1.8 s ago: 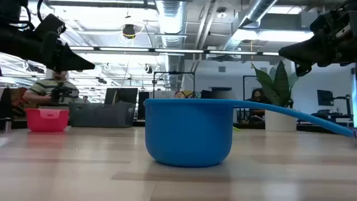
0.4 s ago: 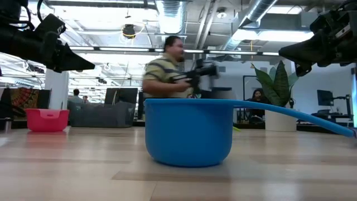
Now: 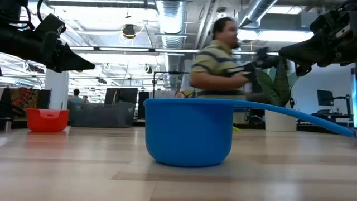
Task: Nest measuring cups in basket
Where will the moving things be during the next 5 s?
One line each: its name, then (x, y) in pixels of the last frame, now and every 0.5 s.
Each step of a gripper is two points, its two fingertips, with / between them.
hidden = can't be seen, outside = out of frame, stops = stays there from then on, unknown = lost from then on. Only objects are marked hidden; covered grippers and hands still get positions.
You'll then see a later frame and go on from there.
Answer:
robot's left gripper: (93, 66)/(93, 66) (94, 63)/(94, 63) (95, 49)/(95, 49) (109, 33)/(109, 33) (108, 34)/(108, 34) (3, 5)/(3, 5) outside outside outside outside outside
robot's right gripper: (281, 54)/(279, 56) (281, 54)/(279, 56) (280, 26)/(278, 30) (270, 39)/(270, 43) (239, 40)/(239, 44) (162, 13)/(165, 19) outside/(87, 2) outside outside outside outside

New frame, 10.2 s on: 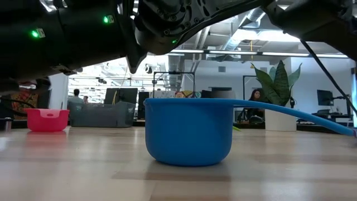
orange measuring cup: hidden hidden hidden hidden hidden hidden hidden hidden hidden (71, 84) (83, 93)
robot's right gripper: outside outside outside outside outside outside outside outside (71, 45)/(72, 45) (115, 42)/(115, 43) (116, 44)/(116, 44)

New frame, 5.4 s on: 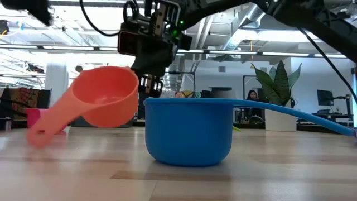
orange measuring cup: (94, 102) (98, 98) (106, 92) (114, 85) (123, 78) (113, 64) (106, 55) (104, 58) (105, 56) (109, 50) (112, 47)
robot's left gripper: (54, 23)/(54, 19) (106, 15)/(109, 9) (111, 12)/(115, 5) (64, 31)/(69, 24) (62, 51)/(65, 38) (70, 72)/(68, 52) (69, 74)/(65, 61) (69, 64)/(69, 63) (83, 61)/(83, 61) (103, 40)/(103, 40) (105, 39)/(105, 39)
robot's right gripper: (132, 67)/(132, 68) (134, 73)/(134, 73) (142, 79)/(142, 79) (150, 78)/(150, 79) (150, 55)/(150, 56) (139, 40)/(139, 41) (135, 32)/(135, 33) (134, 36)/(133, 38) (151, 34)/(151, 46) (148, 18)/(150, 28) (145, 12)/(147, 24)

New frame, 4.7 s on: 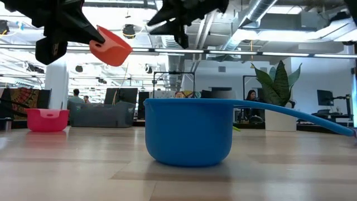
orange measuring cup: (111, 47) (113, 47) (114, 48) (116, 52) (119, 58) (83, 87) (92, 103) (97, 109) (103, 118) stops
robot's left gripper: (104, 40)/(104, 40) (107, 41)/(107, 41) (110, 43)/(110, 43) (110, 46)/(110, 45) (98, 53)/(102, 39) (84, 41)/(87, 29) (75, 45)/(78, 36) (68, 52)/(71, 44) (58, 57)/(60, 50) (51, 51)/(52, 42) (24, 60)/(25, 52)
robot's right gripper: (145, 22)/(148, 32) (138, 15)/(143, 33) (123, 45)/(131, 63) (119, 57)/(121, 60) (126, 69)/(127, 70) (96, 97)/(97, 98) (106, 110)/(110, 112) (111, 112)/(117, 115) (109, 110)/(124, 117) (94, 93)/(108, 101) (63, 55)/(79, 70)

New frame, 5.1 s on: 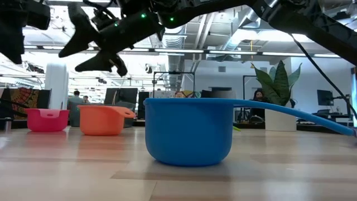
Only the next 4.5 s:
robot's left gripper: (19, 62)/(20, 53) (29, 75)/(34, 69) (10, 81)/(23, 73) (14, 79)/(18, 69) outside outside outside outside outside outside
robot's right gripper: (58, 54)/(76, 68) (89, 81)/(108, 86) (77, 61)/(91, 77) (79, 35)/(92, 57) (86, 30)/(107, 50) (32, 46)/(68, 64) (29, 50)/(62, 64) (45, 51)/(71, 59) (42, 47)/(66, 58) (58, 71)/(79, 85)

